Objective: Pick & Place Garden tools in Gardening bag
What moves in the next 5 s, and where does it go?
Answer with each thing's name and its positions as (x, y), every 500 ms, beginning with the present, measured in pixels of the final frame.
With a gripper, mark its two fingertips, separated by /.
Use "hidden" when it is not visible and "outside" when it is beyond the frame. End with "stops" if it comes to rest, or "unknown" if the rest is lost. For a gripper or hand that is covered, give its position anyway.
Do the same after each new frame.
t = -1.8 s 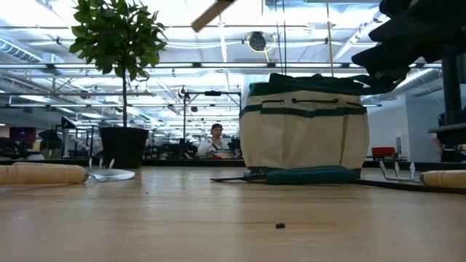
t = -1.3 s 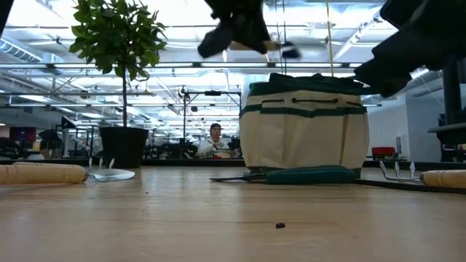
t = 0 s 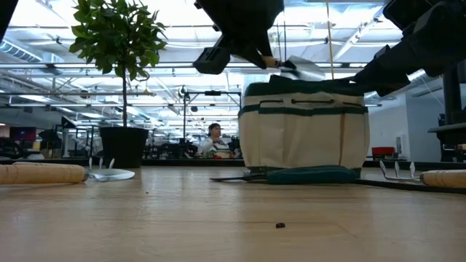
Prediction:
wide trowel with wooden handle: (282, 63) (276, 62) (279, 62) (280, 71) (289, 52) (295, 63) (288, 70) (279, 73) (280, 80) (289, 101) (280, 111)
robot's left gripper: (269, 58)/(266, 64) (265, 53)/(262, 58) (266, 56)/(263, 62) (269, 69)/(267, 74) (277, 42)/(275, 48) (284, 57)/(283, 62) (274, 66)/(271, 71) (267, 62)/(262, 67) (286, 57)/(275, 69) (291, 49)/(281, 63) (260, 28)/(256, 42)

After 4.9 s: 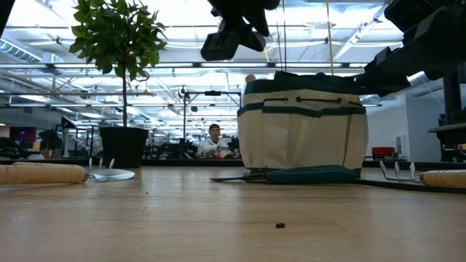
narrow trowel with wooden handle: (62, 175) (62, 175) (62, 175) (62, 175) (62, 175) (81, 162) (113, 140) (144, 119) (210, 62) (255, 23) (275, 14)
robot's left gripper: (267, 33)/(262, 47) (214, 30)/(214, 36) (163, 68)/(162, 72) (115, 128)/(118, 127) (61, 144)/(68, 138) (46, 186)/(51, 186) (50, 189)/(52, 189) (133, 129)/(132, 129) (218, 23)/(217, 29) (239, 27)/(235, 33) (266, 11)/(263, 17)
robot's right gripper: (379, 71)/(361, 82) (377, 66)/(360, 78) (375, 57)/(357, 71) (375, 59)/(357, 72) (375, 59)/(357, 71) (375, 59)/(357, 71) (375, 60)/(357, 71) (376, 61)/(356, 69) (376, 61)/(356, 69) (376, 61)/(356, 69) (369, 45)/(350, 55)

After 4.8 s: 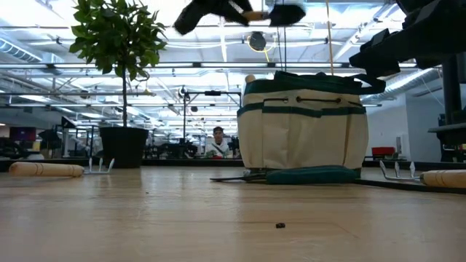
narrow trowel with wooden handle: (264, 15) (293, 12) hidden hidden hidden hidden hidden hidden (328, 2) (305, 3) (312, 26)
robot's left gripper: (254, 16)/(250, 22) (274, 18)/(273, 23) outside outside outside outside outside outside outside outside outside
robot's right gripper: (374, 54)/(355, 63) (338, 34)/(332, 40) outside outside outside outside outside outside (319, 28)/(321, 27) (321, 31)/(320, 27) (330, 51)/(327, 46)

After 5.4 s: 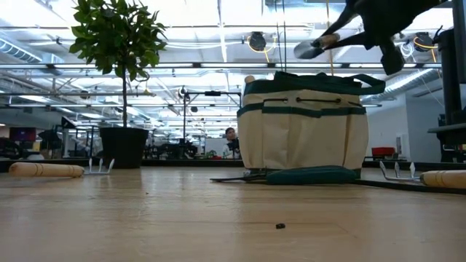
narrow trowel with wooden handle: (317, 45) (320, 73) (311, 67) (311, 75) (326, 82) (332, 84) (332, 84) (332, 84) (332, 84) (332, 86) hidden
beige and green gardening bag: (303, 125) (303, 125) (304, 127) (303, 126) (303, 126) (303, 126) (303, 126) (303, 126) (303, 126) (303, 126) (291, 125)
robot's right gripper: (326, 44)/(323, 38) (332, 68)/(329, 62) (322, 66)/(319, 59) (324, 62)/(321, 56) (312, 55)/(307, 42) (310, 14)/(310, 1) (321, 18)/(324, 10) outside (355, 32)/(343, 44) (365, 66)/(356, 70) (342, 82)/(340, 82)

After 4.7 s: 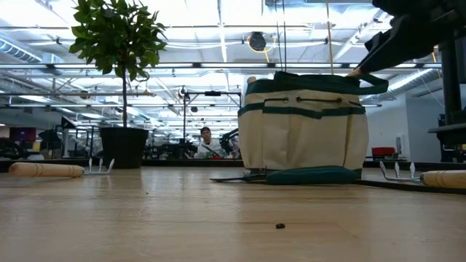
hand rake with wooden handle: (446, 177) (446, 177) (446, 177) (446, 177) (446, 177) (446, 177) (446, 177) (446, 177) (446, 177) (442, 177) (421, 177)
beige and green gardening bag: (303, 126) (282, 125) (280, 130) stops
robot's left gripper: outside outside outside outside (213, 6)/(218, 2) (210, 25)/(215, 21) (166, 38)/(169, 33) stops
robot's right gripper: (361, 68)/(356, 70) (331, 76)/(328, 77) (315, 96)/(311, 96) (337, 95)/(328, 92) (333, 89)/(325, 84) (334, 52)/(321, 54) (386, 60)/(367, 79) (444, 118)/(443, 141) (439, 156)/(456, 174) (420, 174)/(434, 185) (393, 169)/(393, 170)

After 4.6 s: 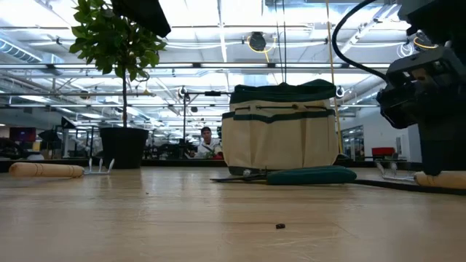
hand rake with wooden handle: (441, 178) (416, 176) (397, 175) (397, 175) (397, 175) (399, 175) (400, 175) (382, 144) (316, 66) (265, 21) (262, 29)
beige and green gardening bag: (280, 130) (280, 130) (280, 130) (280, 130) (280, 130) (280, 130) (280, 130) (280, 130) (270, 114) (252, 109) (240, 120)
robot's right gripper: (417, 177)/(428, 185) (403, 169)/(403, 169) (388, 134)/(386, 144) (341, 54)/(338, 62) (388, 130)/(388, 130) (391, 160)/(393, 159) (407, 190)/(411, 185) (408, 177)/(407, 176) (311, 45)/(310, 48) (271, 46)/(271, 47) (262, 26)/(263, 27)

